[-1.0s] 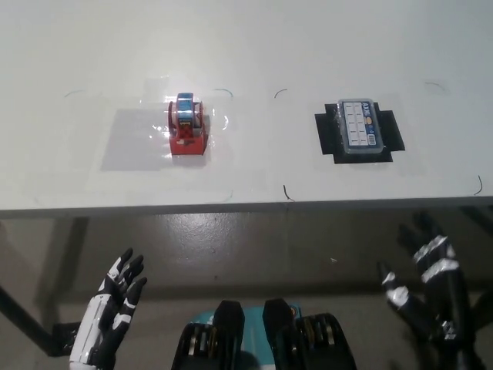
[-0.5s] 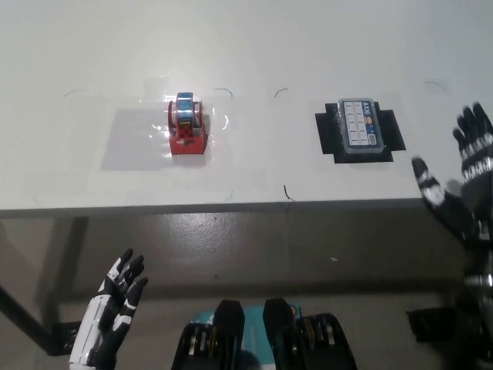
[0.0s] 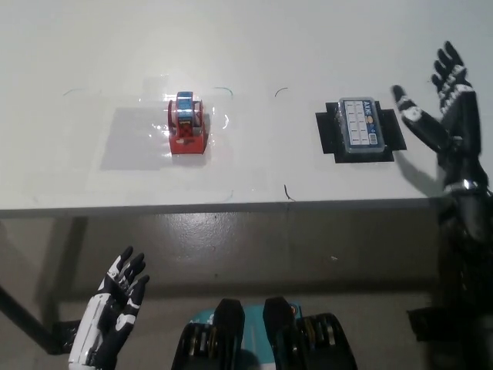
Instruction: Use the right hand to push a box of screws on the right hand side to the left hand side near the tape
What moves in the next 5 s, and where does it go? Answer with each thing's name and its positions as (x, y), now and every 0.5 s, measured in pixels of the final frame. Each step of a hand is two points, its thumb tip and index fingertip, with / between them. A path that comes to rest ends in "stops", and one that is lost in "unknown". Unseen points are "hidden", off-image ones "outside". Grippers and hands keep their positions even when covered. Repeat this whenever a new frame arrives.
clear plastic box of screws: (360, 126) (360, 126) (360, 126) (358, 125) (339, 127) (307, 133) (286, 135) (260, 139) (244, 142) (224, 146) (209, 149)
red tape dispenser: (186, 124) (186, 124) (186, 124) (186, 124) (186, 124) (186, 124) (186, 124) (186, 124) (186, 124) (183, 124) (173, 123)
left robot hand: (147, 277)/(130, 248) (148, 277)/(130, 247) (149, 276)/(131, 247) (149, 272)/(131, 243) (149, 269)/(132, 240) (149, 269)/(132, 240) (149, 269)/(132, 240) (149, 269)/(132, 240) (149, 268)/(132, 239) (149, 264)/(132, 235) (148, 262)/(129, 233)
right robot hand: (397, 88)/(448, 43) (356, 92)/(407, 58) (353, 96)/(399, 73) (348, 104)/(394, 84) (319, 106)/(363, 88) (289, 107)/(333, 93) (272, 105)/(315, 96) (251, 102)/(295, 100) (239, 104)/(281, 105) (223, 107)/(264, 111) (212, 109)/(250, 115)

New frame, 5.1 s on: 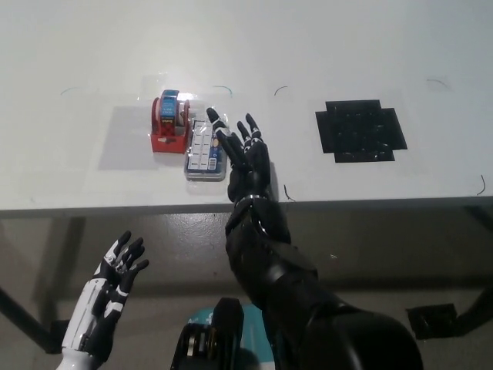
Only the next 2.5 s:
left robot hand: (147, 262)/(129, 233) (147, 262)/(129, 233) (147, 263)/(129, 233) (142, 243)/(125, 214) (135, 244)/(119, 213) (134, 267)/(117, 237)
right robot hand: (210, 109)/(248, 116) (250, 108)/(305, 91) (324, 105)/(390, 72) (360, 221)/(422, 156) (355, 322)/(401, 241) (339, 357)/(375, 281)

